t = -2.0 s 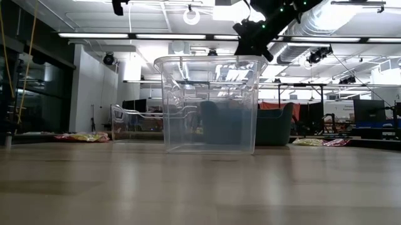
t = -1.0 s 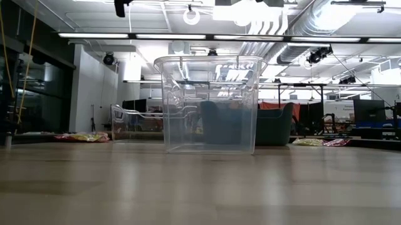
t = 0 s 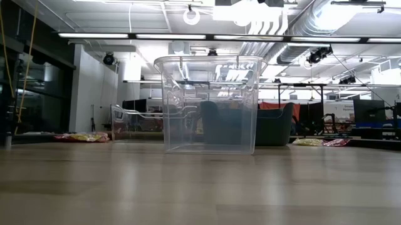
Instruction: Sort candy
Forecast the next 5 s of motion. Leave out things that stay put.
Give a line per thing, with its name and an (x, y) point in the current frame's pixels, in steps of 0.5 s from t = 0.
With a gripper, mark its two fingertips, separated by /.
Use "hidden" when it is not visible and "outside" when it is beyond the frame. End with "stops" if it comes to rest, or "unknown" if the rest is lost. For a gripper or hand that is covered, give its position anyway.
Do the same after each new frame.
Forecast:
small dark wrapped candy: hidden hidden hidden hidden hidden hidden hidden (199, 3) (203, 5) (225, 33) (227, 71)
robot's left gripper: outside outside outside outside outside outside (196, 6)/(196, 6) outside outside (229, 29)/(229, 29) (227, 74)/(229, 74)
robot's right gripper: outside outside outside outside outside outside/(243, 6) outside/(255, 2) outside outside outside outside

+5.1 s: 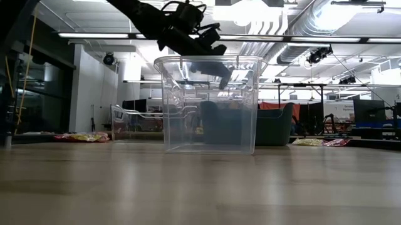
robot's left gripper: (226, 75)/(229, 74) (211, 62)/(218, 60) outside outside outside outside outside outside outside outside outside

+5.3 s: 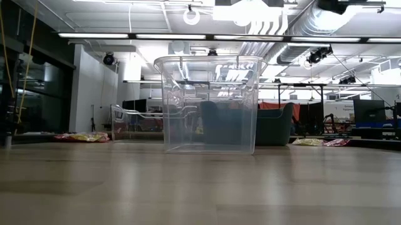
small dark wrapped candy: hidden hidden (234, 24) (240, 40) hidden hidden hidden hidden hidden hidden hidden
robot's right gripper: outside (230, 9)/(230, 9) (235, 21)/(235, 21) (242, 40)/(242, 40) (243, 42)/(248, 46) (240, 33)/(249, 42) outside outside outside outside/(231, 0) outside/(232, 5)

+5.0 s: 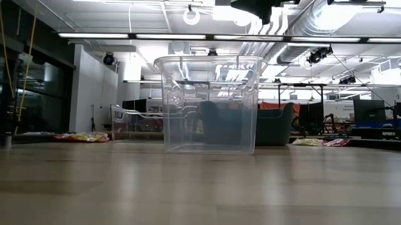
small dark wrapped candy: hidden hidden hidden hidden hidden hidden hidden hidden (211, 19) (223, 63) hidden
robot's left gripper: outside outside outside outside outside (54, 72)/(53, 72) outside outside (224, 7)/(224, 7) (233, 71)/(235, 70) (227, 76)/(234, 75)
robot's right gripper: outside/(232, 5) outside/(232, 7) outside/(232, 9) outside/(232, 9) outside/(232, 9) outside/(232, 6) outside outside outside outside outside

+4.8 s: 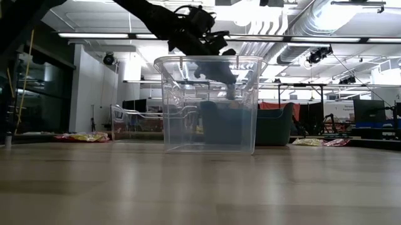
robot's left gripper: (229, 81)/(233, 80) (219, 56)/(225, 51) outside outside outside (178, 1)/outside stops

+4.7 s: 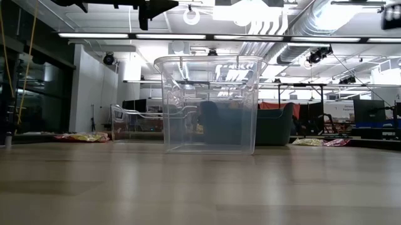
red wrapped candy: hidden hidden hidden (400, 159) (399, 159) (384, 113) hidden hidden hidden (214, 1) (216, 2)
robot's left gripper: (178, 3)/outside (178, 3)/outside (178, 3)/outside (178, 3)/outside (178, 3)/outside (178, 3)/outside (178, 0)/outside outside outside outside outside

